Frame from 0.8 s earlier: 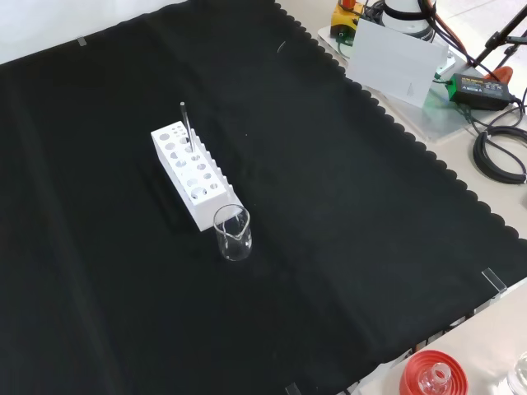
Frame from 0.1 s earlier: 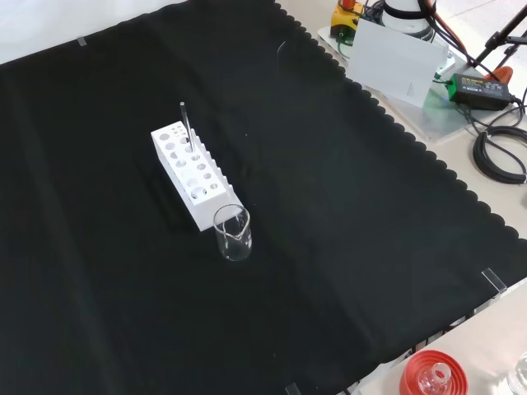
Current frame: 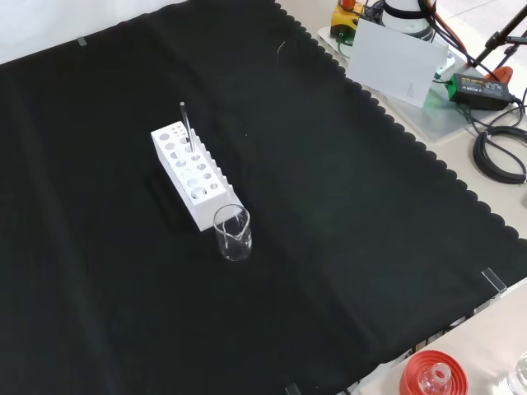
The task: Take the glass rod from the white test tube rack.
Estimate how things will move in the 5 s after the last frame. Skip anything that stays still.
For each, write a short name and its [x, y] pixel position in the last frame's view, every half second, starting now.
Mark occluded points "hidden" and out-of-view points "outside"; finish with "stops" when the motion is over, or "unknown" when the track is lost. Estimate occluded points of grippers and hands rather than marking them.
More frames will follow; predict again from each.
robot's hand: outside outside outside outside outside outside outside [199, 22] [192, 45] [188, 58] [185, 84]

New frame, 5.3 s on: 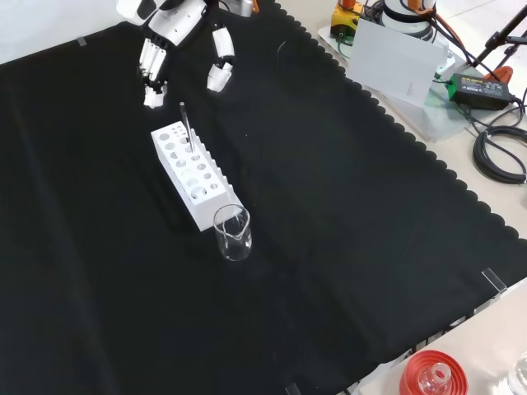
glass rod: [192, 148] [192, 148] [192, 148] [192, 148] [192, 148] [191, 148] [190, 147] [189, 141] [187, 128] [187, 115] [188, 104]
robot's hand: [186, 91] [188, 100] [185, 109] [182, 119] [185, 122] [187, 121] [184, 120] [184, 111] [184, 92] [186, 75] [188, 65]

